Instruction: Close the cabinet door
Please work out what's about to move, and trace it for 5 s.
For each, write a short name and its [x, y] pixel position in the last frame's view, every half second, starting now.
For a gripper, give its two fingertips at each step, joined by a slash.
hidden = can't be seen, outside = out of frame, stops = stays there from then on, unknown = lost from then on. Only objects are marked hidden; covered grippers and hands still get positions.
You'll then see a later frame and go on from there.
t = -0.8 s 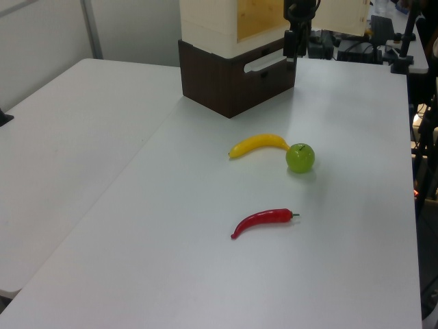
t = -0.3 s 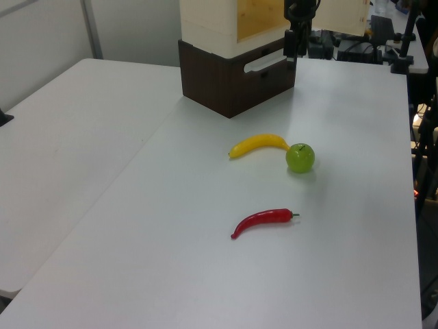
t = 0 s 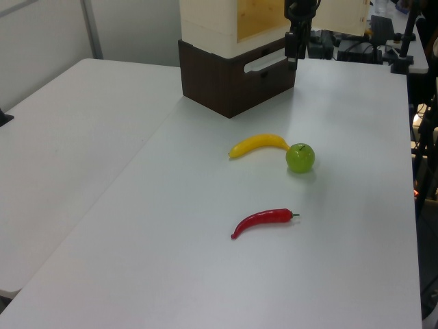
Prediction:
cream wooden cabinet door: [333, 12] [333, 12] [333, 12] [333, 12] [333, 12] [333, 12] [329, 13] [316, 15] [288, 18] [271, 16] [264, 15]
gripper: [301, 59]/[293, 70] [298, 66]/[297, 66] [311, 30]/[310, 30] outside outside outside outside outside outside outside [278, 2]/[278, 2]

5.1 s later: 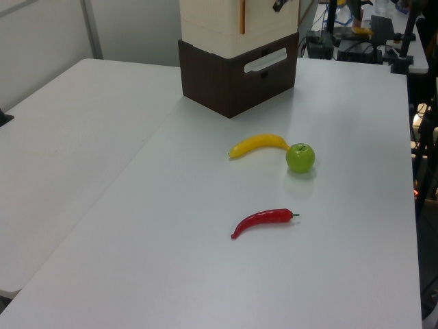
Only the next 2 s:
gripper: [276, 10]/[276, 10] [284, 39]/[284, 39] [298, 54]/[298, 54] [308, 59]/[307, 63] [312, 50]/[306, 64]

